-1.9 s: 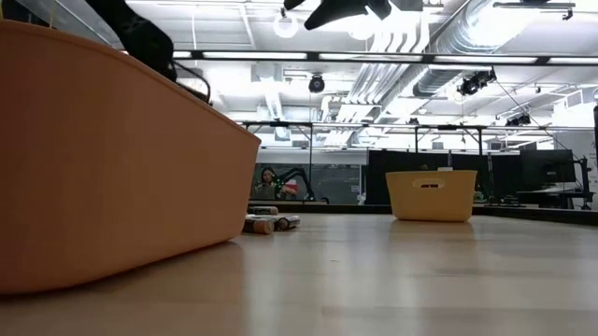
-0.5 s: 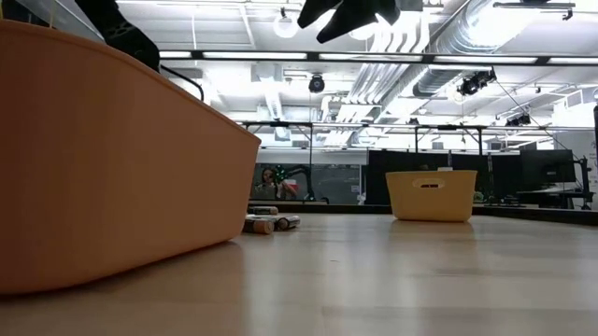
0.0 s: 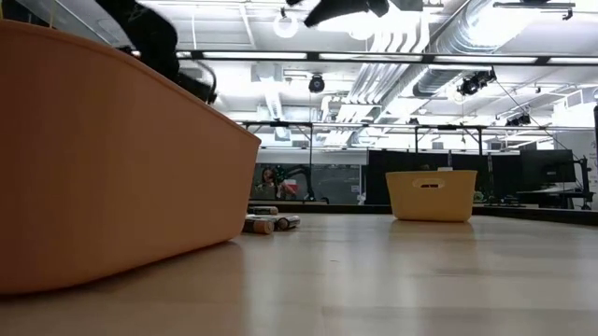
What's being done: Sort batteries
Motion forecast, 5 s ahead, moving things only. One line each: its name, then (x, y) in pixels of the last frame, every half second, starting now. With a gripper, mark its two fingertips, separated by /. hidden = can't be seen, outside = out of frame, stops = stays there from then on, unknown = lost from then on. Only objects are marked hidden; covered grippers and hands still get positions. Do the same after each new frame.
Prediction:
yellow plastic basket: (431, 196) (431, 196) (431, 196) (431, 196) (414, 195) (398, 193) stops
dark cylindrical battery: hidden hidden (306, 97) (297, 59) (294, 39) (291, 20) (315, 48) (334, 73) hidden hidden hidden
robot's left gripper: (90, 180)/(87, 180) (260, 111)/(260, 110) (309, 86)/(309, 85) (299, 53)/(299, 51) (294, 7)/(293, 4) (293, 6)/(292, 2) (301, 35)/(301, 33) (361, 89)/(362, 87) (358, 75)/(365, 59) (232, 80)/(233, 67) (89, 172)/(94, 166)
robot's right gripper: (291, 7)/(308, 26) outside (437, 78)/(439, 78) (416, 171)/(416, 171) (388, 201)/(388, 201) (353, 179)/(353, 179) (357, 86)/(357, 86) (411, 4)/(411, 4) (408, 8)/(408, 8) stops

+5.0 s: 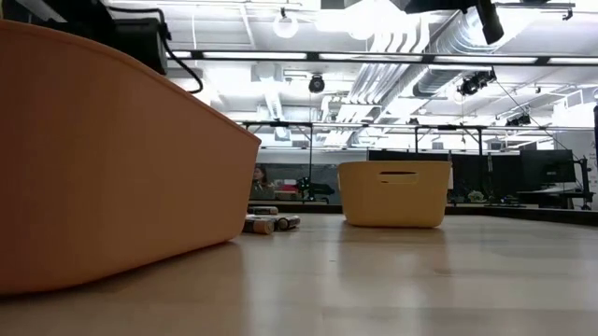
robot's left gripper: (89, 172)/(94, 166) (83, 204)/(83, 207) (73, 200)/(73, 200) (96, 31)/(90, 25) (142, 89)/(107, 63) (124, 150)/(122, 151) (109, 191)/(105, 196) (93, 209)/(92, 209) (130, 147)/(129, 146) outside (201, 51)/(170, 22)
robot's right gripper: (406, 11)/(406, 11) (407, 16)/(407, 16) (406, 17)/(406, 17) (405, 26)/(405, 26) (401, 28)/(401, 28) (401, 28)/(401, 28) (402, 28)/(402, 28) (401, 28)/(401, 28) (399, 30)/(399, 30) stops

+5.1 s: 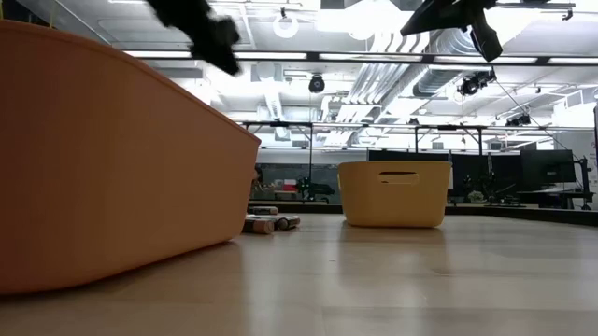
robot's left gripper: (235, 58)/(218, 34) (241, 187)/(245, 184) (236, 219)/(240, 221) (249, 149)/(249, 148) outside (218, 36)/(199, 9) (277, 138)/(285, 123) (285, 185)/(297, 181) (276, 222)/(288, 224) (263, 171)/(268, 171) (156, 192)/(171, 192)
robot's right gripper: (401, 34)/(401, 34) (401, 34)/(401, 34) (401, 34)/(401, 34) (401, 35)/(401, 35) (404, 40)/(404, 40) (405, 42)/(405, 42) (399, 47)/(399, 47) (388, 62)/(388, 62) (379, 40)/(379, 40) stops

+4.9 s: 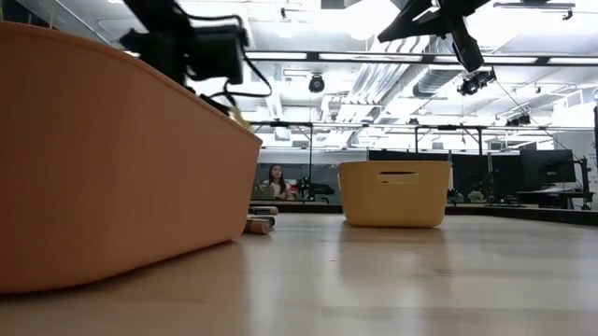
orange plastic bin: (114, 161) (114, 161) (114, 161) (114, 161) (114, 161) (114, 161) (115, 154) (118, 136) (121, 167) stops
robot's left gripper: (173, 186)/(185, 186) (142, 213)/(161, 216) (150, 203)/(151, 203) (197, 21)/(196, 16) (169, 68)/(152, 44) (225, 126)/(240, 110) (187, 205)/(205, 205) (189, 212)/(191, 212) (217, 106)/(217, 104) (198, 55)/(182, 42) (259, 119)/(266, 103)

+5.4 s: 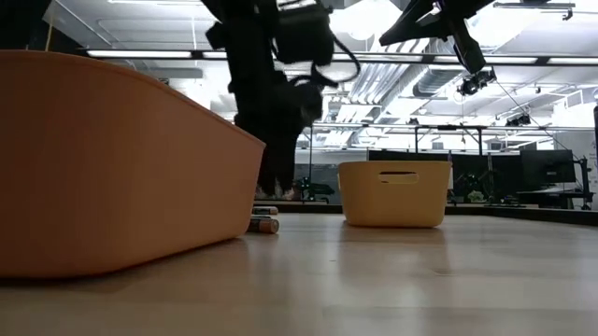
orange plastic bin: (121, 167) (118, 167) (116, 167) (116, 167) (116, 167) (116, 167) (115, 167) (106, 162) (88, 153) stops
black and silver battery: (252, 221) (249, 210) (247, 202) hidden hidden hidden hidden hidden hidden hidden hidden
robot's left gripper: (272, 177)/(287, 171) (249, 218)/(259, 221) (273, 166)/(274, 166) (234, 12)/(231, 9) (162, 91)/(153, 84) (254, 78)/(242, 67) (222, 139)/(222, 139) (183, 143)/(183, 143) (230, 117)/(230, 117) (261, 179)/(246, 181) (258, 221)/(241, 223)

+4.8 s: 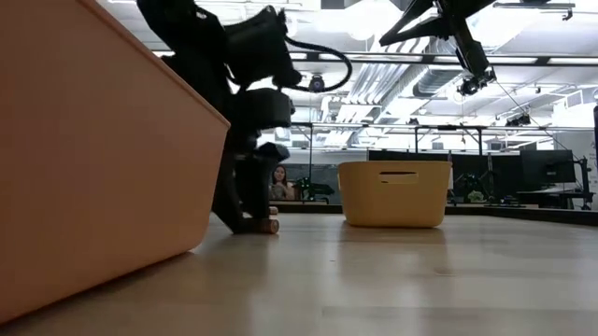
black and copper battery: (257, 226) (250, 201) (264, 76) hidden hidden hidden hidden hidden hidden hidden hidden
robot's left gripper: (264, 212)/(242, 216) (247, 209)/(245, 208) (270, 72)/(268, 70) outside outside (68, 58)/(40, 10) (216, 73)/(216, 56) (247, 153)/(255, 150) (267, 175)/(274, 177) (292, 162)/(300, 157) (321, 145)/(330, 133)
robot's right gripper: (380, 44)/(380, 44) (380, 45)/(380, 45) (380, 45)/(380, 45) (382, 49)/(382, 49) (385, 47)/(385, 47) (387, 51)/(387, 51) (380, 53)/(380, 53) (379, 73)/(379, 73) (376, 77)/(376, 77) (376, 78)/(376, 78) (382, 63)/(382, 63)

